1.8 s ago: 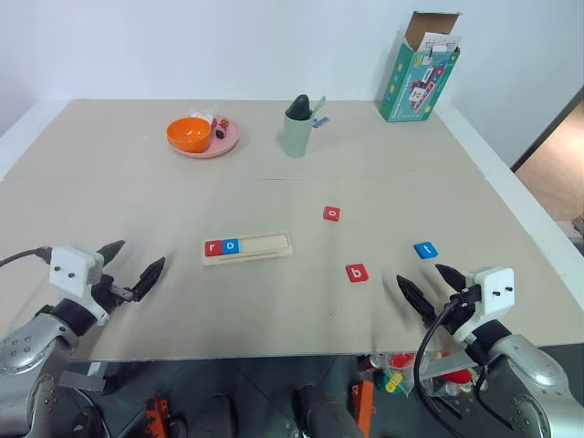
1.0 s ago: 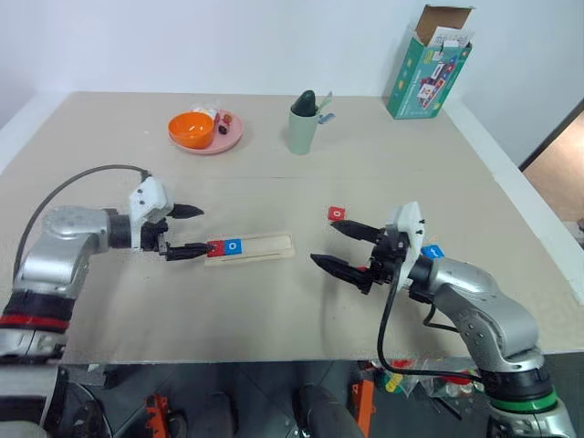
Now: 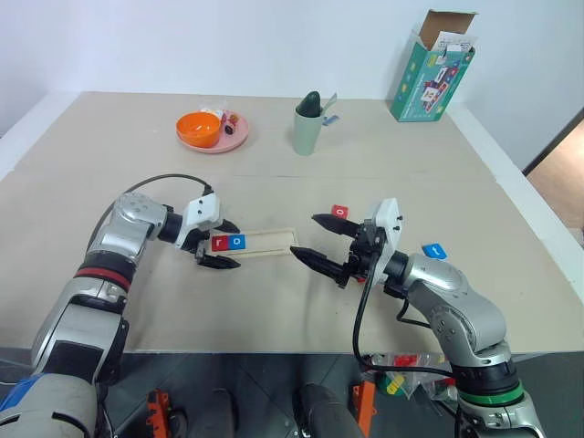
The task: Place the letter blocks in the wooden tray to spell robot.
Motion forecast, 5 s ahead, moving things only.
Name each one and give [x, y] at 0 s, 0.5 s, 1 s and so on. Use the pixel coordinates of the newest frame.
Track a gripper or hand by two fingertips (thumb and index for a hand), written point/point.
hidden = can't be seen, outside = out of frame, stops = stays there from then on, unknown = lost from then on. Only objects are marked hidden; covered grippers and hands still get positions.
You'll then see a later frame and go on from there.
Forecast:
wooden tray: [254, 244] [253, 243] [254, 243] [274, 252] [282, 257] [285, 260] [287, 260] [285, 259] [282, 259] stops
red letter r block: [220, 243] [219, 243] [220, 243] [240, 248] [247, 251] [250, 254] [252, 255] [251, 255] [247, 255] stops
blue letter o block: [237, 242] [237, 242] [236, 242] [258, 248] [265, 252] [267, 255] [269, 255] [268, 255] [265, 255] stops
red letter b block: [364, 274] hidden hidden hidden hidden [364, 273] [364, 272] [362, 269] [322, 254] [291, 253] [283, 253]
grey handheld controller: hidden hidden hidden hidden hidden [18, 298] [37, 281] [50, 273] hidden hidden hidden
left gripper: [240, 232]/[241, 265] [236, 230]/[239, 262] [235, 230]/[239, 260] [257, 236]/[257, 267] [265, 241]/[263, 279] [268, 246]/[263, 291] [270, 253]/[272, 302] [267, 254]/[276, 302] [244, 249]/[259, 290] [224, 246]/[242, 282] [224, 249]/[241, 284]
right gripper: [311, 217]/[290, 247] [311, 219]/[290, 250] [312, 221]/[291, 252] [311, 222]/[290, 253] [326, 225]/[310, 258] [347, 228]/[336, 265] [356, 244]/[353, 280] [356, 256]/[357, 282] [318, 245]/[317, 264] [289, 243]/[287, 261] [279, 243]/[277, 262]
human hand: outside outside outside outside outside [35, 278]/[49, 248] [18, 289]/[76, 247] [6, 298]/[94, 249] outside outside outside

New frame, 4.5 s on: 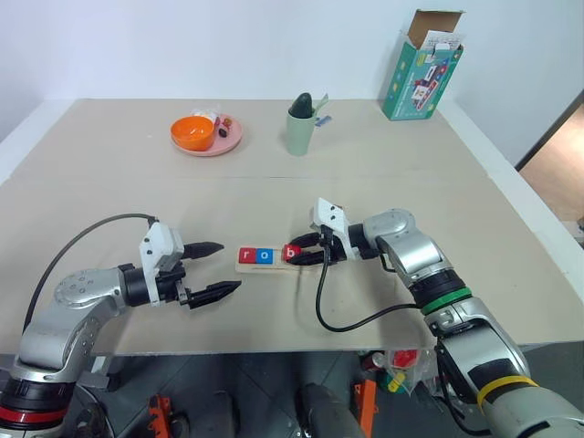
red letter b block: [291, 253] [283, 253] [278, 255] stops
red letter o block: hidden [330, 211] [330, 211] [330, 211] hidden [330, 210] [329, 209] [327, 210] [335, 219] [344, 274] [343, 273]
left gripper: [224, 246]/[242, 282] [224, 249]/[241, 284] [225, 249]/[243, 285] [226, 249]/[244, 285] [226, 248]/[245, 284] [235, 248]/[252, 285] [239, 248]/[255, 286] stops
right gripper: [289, 243]/[287, 261] [279, 243]/[277, 262] [275, 245]/[272, 263] [272, 244]/[272, 273] [282, 199]/[269, 229] [325, 200]/[302, 213] [341, 202]/[312, 208] [336, 205]/[315, 214] [342, 211]/[327, 224] [339, 264]/[341, 284] [337, 261]/[340, 286]

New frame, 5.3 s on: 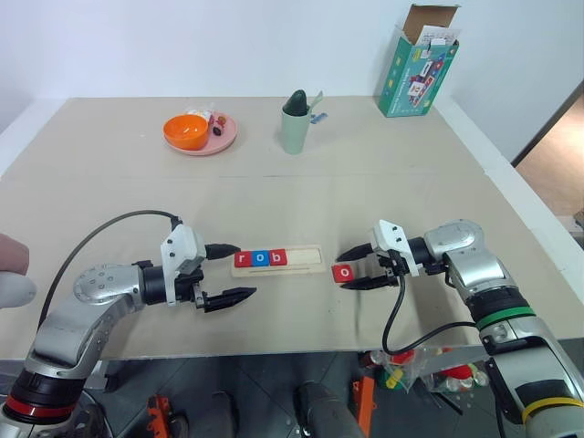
red letter o block: [342, 273] [342, 272] [341, 268] [327, 253] [298, 255] stops
grey handheld controller: [14, 289] [18, 288] [18, 286] hidden hidden hidden hidden hidden hidden [4, 299] hidden
left gripper: [241, 249]/[256, 289] [241, 250]/[257, 289] [243, 249]/[258, 289] [237, 252]/[253, 291] [226, 251]/[245, 286] [225, 251]/[244, 286] [225, 250]/[244, 287] [236, 254]/[251, 294] [246, 258]/[259, 302] [255, 262]/[266, 308] [256, 263]/[266, 308]
right gripper: [336, 260]/[339, 287] [336, 256]/[342, 290] [339, 259]/[341, 278] [325, 243]/[326, 263] [295, 246]/[298, 265] [293, 244]/[295, 263] [291, 245]/[293, 264] [343, 236]/[333, 248] [395, 228]/[374, 232] [435, 224]/[406, 223] [434, 235]/[408, 237]
human hand: [18, 274]/[27, 254] [2, 308]/[35, 253] [3, 307]/[38, 252] outside outside outside outside outside outside [32, 311]/[17, 278] [23, 333]/[14, 299]

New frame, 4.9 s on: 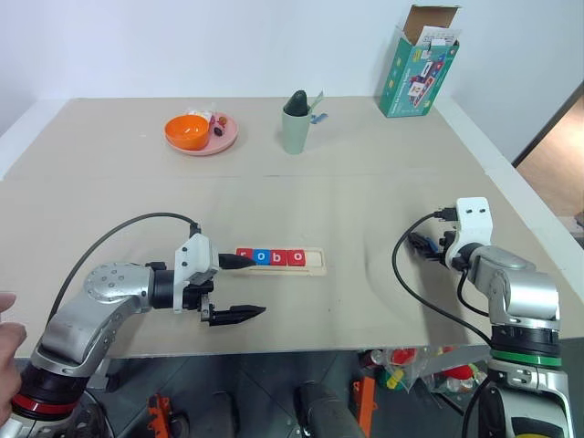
blue letter t block: [425, 245] [425, 245] [400, 243] [361, 243] [349, 248] [346, 250] [344, 251] [345, 251] [334, 253] [322, 255] [309, 257]
grey handheld controller: hidden hidden hidden hidden hidden hidden [21, 235] [32, 238] hidden hidden hidden
left gripper: [256, 263]/[266, 308] [254, 262]/[264, 307] [254, 262]/[264, 306] [252, 262]/[263, 306] [253, 261]/[264, 305] [256, 259]/[266, 304] [254, 260]/[264, 305] [245, 260]/[257, 304] [244, 259]/[257, 303] stops
right gripper: [433, 234]/[408, 235] [438, 243]/[407, 245] [410, 239]/[388, 242] [371, 239]/[349, 243] [357, 238]/[340, 249] [348, 225]/[343, 252] [339, 217]/[340, 252] [336, 234]/[339, 265] [325, 241]/[326, 263] [313, 245]/[313, 264] [301, 248]/[299, 266]
human hand: [24, 330]/[15, 297] [20, 341]/[11, 308] [16, 342]/[4, 311] outside outside outside [13, 255]/[41, 207] [35, 258]/[63, 215] outside outside outside

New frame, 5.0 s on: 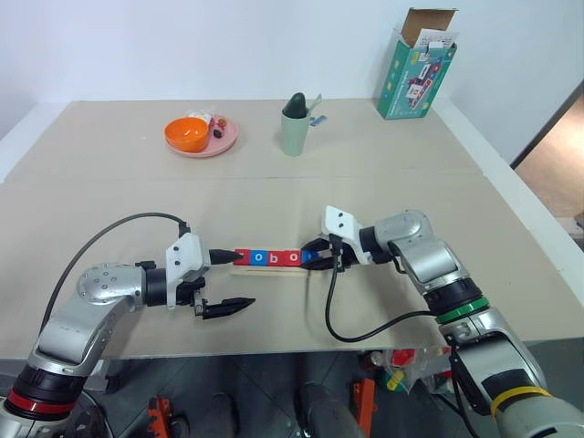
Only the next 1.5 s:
left gripper: [244, 256]/[255, 299] [239, 251]/[253, 292] [233, 244]/[249, 283] [213, 233]/[233, 266]
right gripper: [301, 248]/[299, 266] [304, 232]/[299, 255] [309, 213]/[300, 241] [334, 196]/[318, 225]

